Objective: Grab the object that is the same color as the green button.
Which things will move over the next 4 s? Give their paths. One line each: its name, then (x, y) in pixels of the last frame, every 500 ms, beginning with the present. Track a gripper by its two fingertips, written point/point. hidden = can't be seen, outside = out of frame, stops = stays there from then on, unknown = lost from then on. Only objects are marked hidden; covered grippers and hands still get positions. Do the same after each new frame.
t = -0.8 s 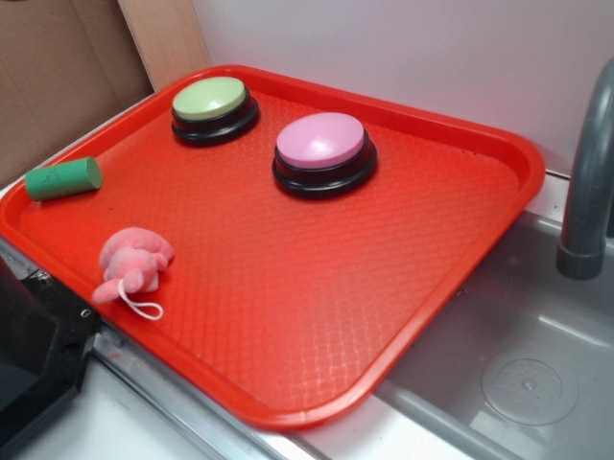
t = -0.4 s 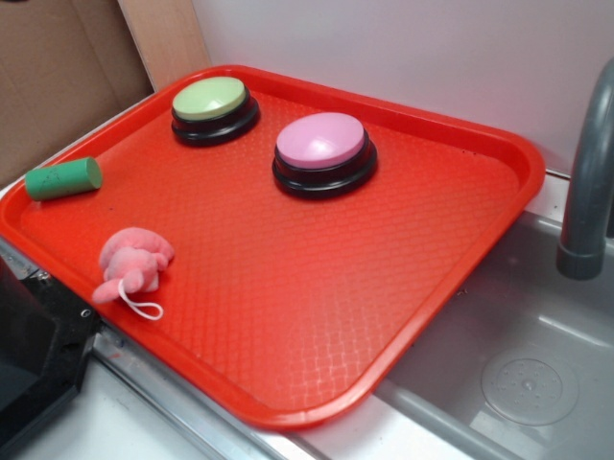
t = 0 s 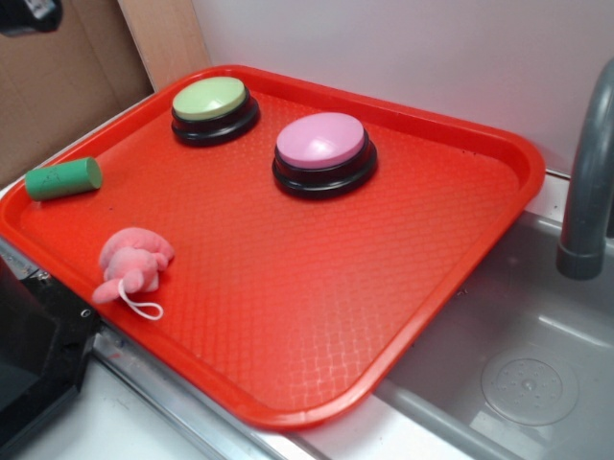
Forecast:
green cylinder: (63, 179) (63, 179) (63, 179) (63, 179) (60, 179) (57, 173) (64, 167) (90, 161) (116, 153)
robot's right gripper: outside/(54, 47) (28, 143)/(108, 118) (43, 178)/(108, 144) (52, 195)/(108, 161) (63, 217)/(112, 185) (74, 219)/(114, 190) (80, 216)/(119, 190) (100, 205)/(151, 188) (134, 175)/(194, 173)

